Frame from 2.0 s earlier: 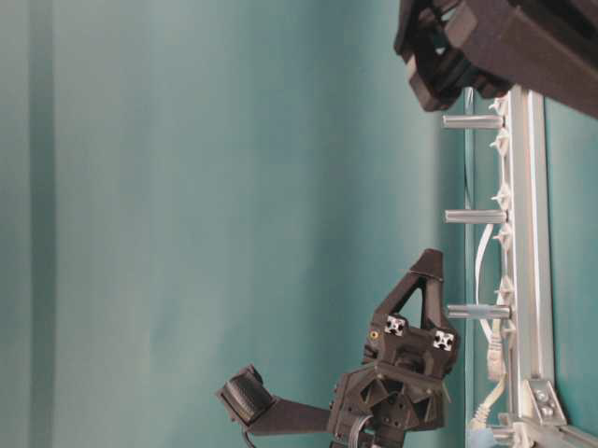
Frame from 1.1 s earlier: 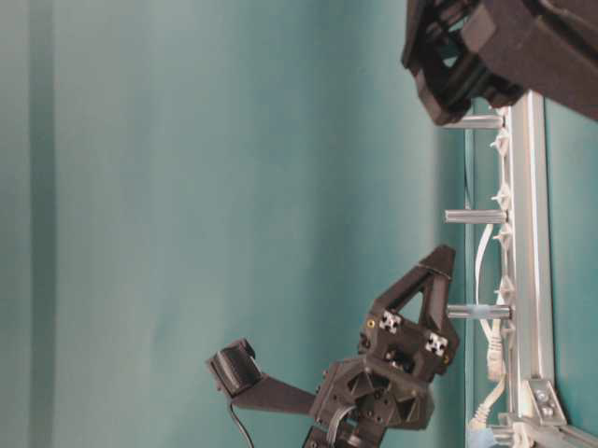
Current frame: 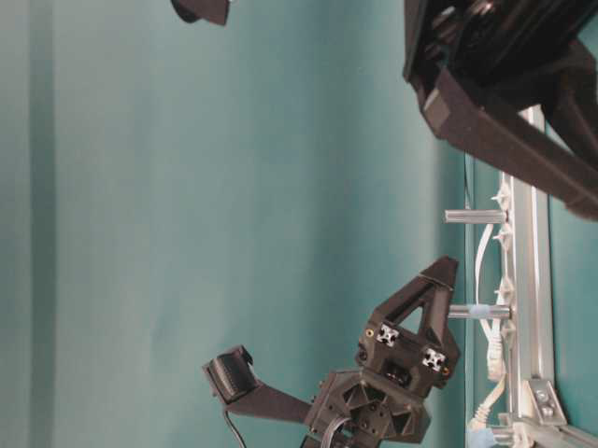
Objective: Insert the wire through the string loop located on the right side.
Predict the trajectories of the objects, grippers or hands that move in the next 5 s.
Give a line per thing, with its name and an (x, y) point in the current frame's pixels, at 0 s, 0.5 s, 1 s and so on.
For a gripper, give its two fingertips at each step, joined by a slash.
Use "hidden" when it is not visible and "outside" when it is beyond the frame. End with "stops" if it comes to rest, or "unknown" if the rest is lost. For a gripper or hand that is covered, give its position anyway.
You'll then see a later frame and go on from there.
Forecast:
left gripper: (451, 258)/(448, 259) (459, 262)/(456, 262) (465, 265)/(461, 265) (477, 276)/(473, 276) (486, 283)/(483, 283) stops

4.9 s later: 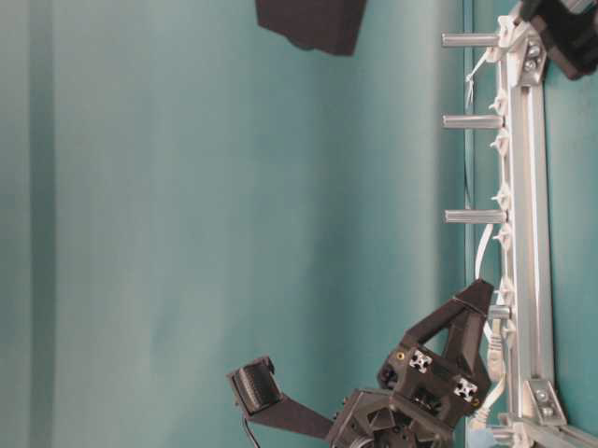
left gripper: (488, 282)/(484, 282) (491, 283)/(488, 283) (479, 266)/(475, 266) (474, 254)/(471, 254) (481, 251)/(477, 251) (486, 250)/(482, 250) (489, 248)/(485, 248) (494, 246)/(490, 246) (498, 245)/(493, 245) (498, 245)/(493, 245) (504, 243)/(498, 243)

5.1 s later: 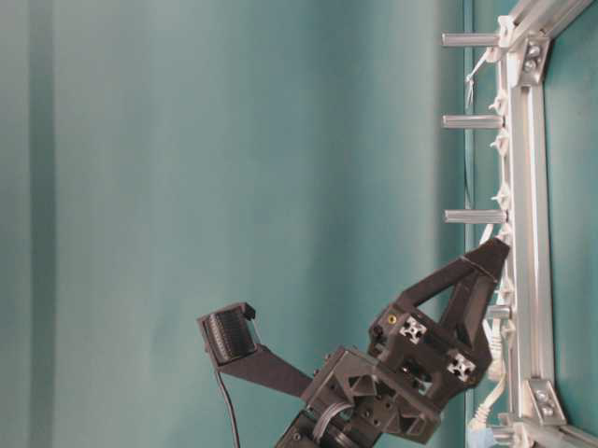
left gripper: (505, 243)/(500, 243) (510, 231)/(502, 232) (528, 222)/(505, 229) (557, 233)/(520, 234) (574, 226)/(539, 222) (596, 198)/(596, 177) outside outside outside outside outside

